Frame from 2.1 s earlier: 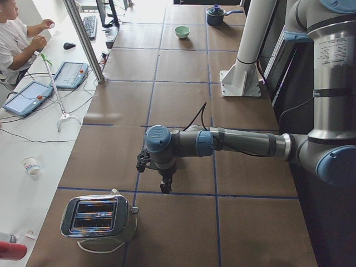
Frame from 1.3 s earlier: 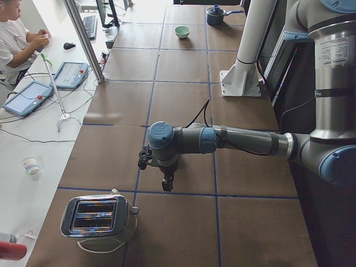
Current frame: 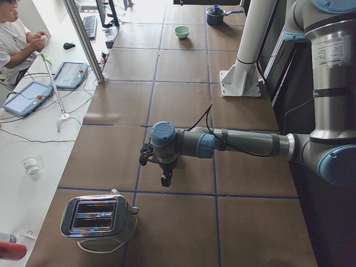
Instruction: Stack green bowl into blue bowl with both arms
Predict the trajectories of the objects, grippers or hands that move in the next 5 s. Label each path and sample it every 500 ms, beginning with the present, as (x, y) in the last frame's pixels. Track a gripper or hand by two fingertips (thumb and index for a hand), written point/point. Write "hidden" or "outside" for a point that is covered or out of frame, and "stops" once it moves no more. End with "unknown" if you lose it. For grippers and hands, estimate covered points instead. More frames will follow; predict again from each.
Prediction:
left gripper: (165, 186)/(167, 183) (166, 180)/(168, 177) (167, 173)/(168, 171) (167, 152)/(168, 150) (166, 116)/(167, 114) (169, 87)/(170, 85) (183, 79)/(184, 78) (186, 80)/(187, 78) (185, 83)/(187, 81) stops
right gripper: outside outside outside outside outside (182, 6)/(182, 4) (182, 6)/(182, 4) (182, 6)/(182, 4) (182, 6)/(182, 4) (182, 9)/(182, 7) (181, 18)/(181, 16)
hand on the left: (42, 39)/(45, 41) (40, 41)/(44, 43) (39, 43)/(42, 45) (38, 45)/(42, 47) (38, 46)/(42, 47) (38, 46)/(42, 48) (38, 46)/(42, 48) (38, 46)/(42, 48) (38, 44)/(42, 46) (35, 38)/(38, 39) (25, 29)/(29, 30)
hand on the right: (41, 36)/(46, 37) (34, 27)/(38, 26) (27, 18)/(29, 15) (24, 15)/(25, 10) (25, 16)/(26, 11) (26, 17)/(27, 12) (26, 17)/(27, 12) (26, 17)/(27, 12) (31, 25)/(33, 23) (37, 37)/(42, 37) (38, 36)/(43, 36)

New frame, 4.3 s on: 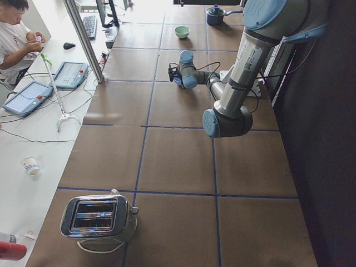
green bowl: (182, 32) (182, 32) (182, 32) (182, 33) (182, 37) (182, 42) (182, 51) (182, 63) (182, 72) stops
left gripper: (184, 86)/(185, 84) (184, 85)/(186, 82) (185, 83)/(186, 81) (184, 81)/(186, 79) (183, 77)/(185, 74) (181, 73)/(183, 70) stops
right gripper: (182, 6)/(182, 4) (181, 15)/(181, 13) (181, 24)/(181, 21) (181, 31)/(181, 29) (182, 35)/(182, 33) (182, 39)/(182, 38) (183, 48)/(183, 46) (184, 59)/(184, 57) (184, 67)/(184, 66) stops
hand on the left: (38, 41)/(42, 43) (29, 32)/(32, 33) (19, 24)/(23, 24) (15, 19)/(18, 18) (25, 26)/(28, 25) (36, 32)/(39, 32) (40, 33)/(44, 34) (42, 32)/(45, 33) (41, 36)/(44, 37) (29, 63)/(30, 66) (24, 75)/(23, 79)
hand on the right: (37, 37)/(42, 38) (38, 37)/(43, 36) (39, 36)/(44, 35) (40, 35)/(44, 34) (40, 35)/(44, 34) (40, 35)/(44, 33) (41, 34)/(45, 33) (42, 33)/(46, 32) (45, 30)/(50, 29) (61, 20)/(64, 17) (64, 16)/(67, 12)

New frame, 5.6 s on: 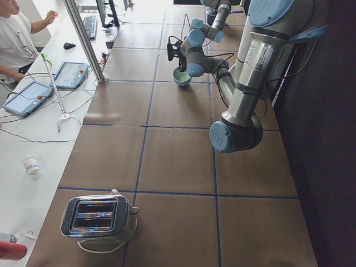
left gripper: (181, 72)/(183, 70) (180, 73)/(183, 71) (175, 91)/(177, 88) (169, 112)/(171, 110) (154, 156)/(156, 153) (156, 174)/(158, 171) (162, 179)/(164, 176) (166, 183)/(168, 180) (167, 185)/(169, 182) (168, 187)/(170, 183) (170, 188)/(171, 184)
right gripper: (184, 71)/(184, 69) (181, 53)/(181, 50) (176, 31)/(176, 29) (174, 17)/(174, 15) (176, 8)/(176, 6) outside outside outside outside outside outside
hand on the left: (24, 75)/(23, 79) (22, 73)/(23, 77) (17, 56)/(21, 63) (24, 48)/(30, 53) (25, 47)/(31, 50) (24, 43)/(30, 47) (26, 44)/(32, 46) (27, 45)/(33, 49) (25, 49)/(32, 56) (22, 59)/(28, 65) (19, 68)/(23, 73)
hand on the right: (54, 18)/(57, 14) (41, 38)/(46, 39) (33, 47)/(36, 52) (33, 45)/(38, 48) (32, 44)/(36, 46) (30, 42)/(35, 43) (30, 42)/(36, 44) (31, 43)/(37, 45) (29, 48)/(35, 51) (25, 57)/(29, 61) (21, 65)/(24, 70)

